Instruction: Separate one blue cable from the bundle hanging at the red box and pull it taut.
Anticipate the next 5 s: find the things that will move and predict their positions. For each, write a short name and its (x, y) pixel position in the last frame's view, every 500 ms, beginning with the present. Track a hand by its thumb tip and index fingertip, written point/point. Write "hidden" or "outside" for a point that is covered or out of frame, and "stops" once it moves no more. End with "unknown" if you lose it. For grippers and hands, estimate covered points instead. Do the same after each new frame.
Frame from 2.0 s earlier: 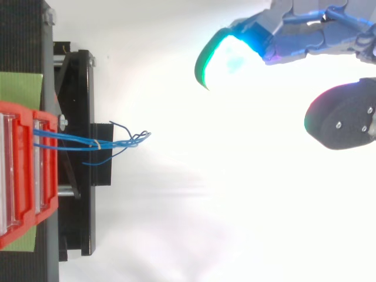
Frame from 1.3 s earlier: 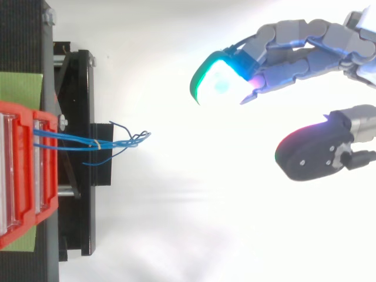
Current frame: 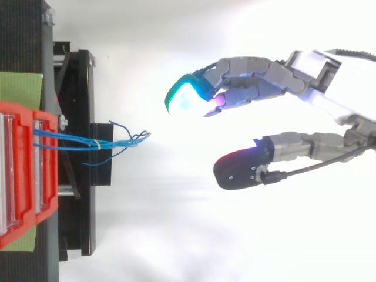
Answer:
long blue cable: (106, 145) (106, 145) (105, 145) (106, 147) (107, 149) (107, 152) (108, 159) (126, 128) (123, 118) (126, 127) (128, 132)
kinked blue cable: (100, 142) (100, 142) (100, 143) (100, 145) (101, 146) (102, 150) (103, 157) (119, 137) (117, 129) (118, 137) (120, 141)
curved blue cable: (100, 147) (100, 147) (100, 148) (100, 149) (101, 150) (102, 153) (103, 160) (116, 143) (116, 142) (117, 153) (118, 159)
small yellow tie: (98, 145) (98, 145) (97, 145) (97, 147) (98, 148) (99, 151) (99, 157) (106, 145) (111, 143) (118, 153) (122, 159)
robot hand: (213, 166)/(172, 112) (166, 162)/(134, 115) (126, 179)/(101, 138) (109, 192)/(89, 159) (113, 176)/(94, 161) (122, 190)/(102, 172) (123, 207)/(104, 189) (122, 182)/(102, 164) (120, 137)/(106, 147) (126, 157)/(113, 160) (126, 169)/(118, 166)

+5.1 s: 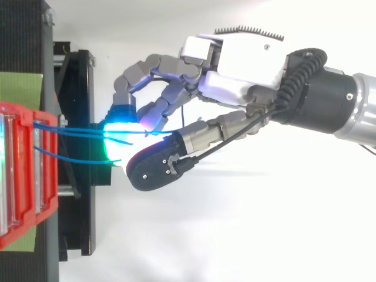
long blue cable: (128, 133) (129, 134) (129, 132) (129, 132) (129, 123) (130, 118) (130, 118) (129, 115) (130, 108) (131, 101) (132, 94)
kinked blue cable: (120, 141) (120, 142) (120, 140) (120, 138) (120, 131) (119, 133) (115, 146) (115, 154) (115, 147) (112, 148) (108, 151)
curved blue cable: (119, 160) (118, 169) (117, 171) (117, 171) (117, 166) (117, 161) (116, 162) (116, 159) (116, 152) (117, 148) (117, 144)
small yellow tie: (122, 160) (128, 168) (132, 170) (132, 170) (137, 163) (140, 157) hidden (140, 164) (143, 156) (147, 149) (151, 143)
robot hand: (125, 170)/(119, 166) (135, 187)/(122, 168) (128, 159)/(124, 168) (126, 159)/(126, 168) (118, 139)/(129, 159) (123, 144)/(129, 153) (134, 163)/(128, 154) (125, 130)/(123, 149) (126, 115)/(123, 139) (127, 109)/(124, 132) (129, 105)/(124, 125)

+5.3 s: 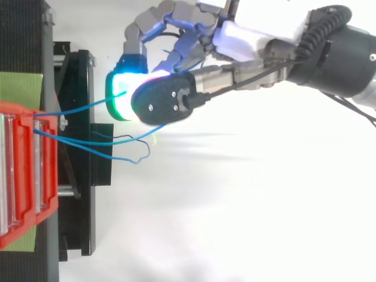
long blue cable: (133, 90) (143, 80) (145, 78) (142, 89) (139, 102) (135, 115) (131, 129) (131, 128) (133, 123) (134, 118) (134, 123)
kinked blue cable: (106, 153) (101, 127) stops
curved blue cable: (117, 142) (113, 161) (109, 164) (107, 163) stops
small yellow tie: (154, 139) (140, 171) (135, 178) stops
robot hand: (129, 103)/(125, 121) (150, 96)/(143, 100) (147, 73)/(148, 94) (147, 78)/(147, 97) (147, 92)/(145, 103) (142, 103)/(139, 115) (138, 114)/(132, 128) (135, 116)/(129, 130) (132, 116)/(128, 129) (130, 115)/(127, 128) (130, 126)/(126, 134)

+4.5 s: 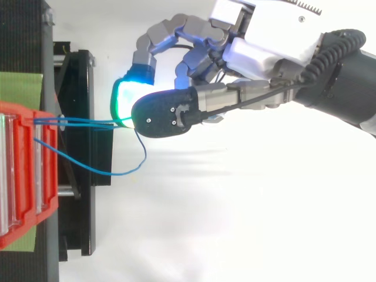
long blue cable: (134, 118) (134, 123) (134, 128) (134, 129) (135, 130) stops
robot hand: (130, 115)/(127, 128) (130, 126)/(126, 134) (130, 136)/(126, 140) (129, 141)/(127, 142) (133, 150)/(129, 144) (130, 152)/(129, 146) stops

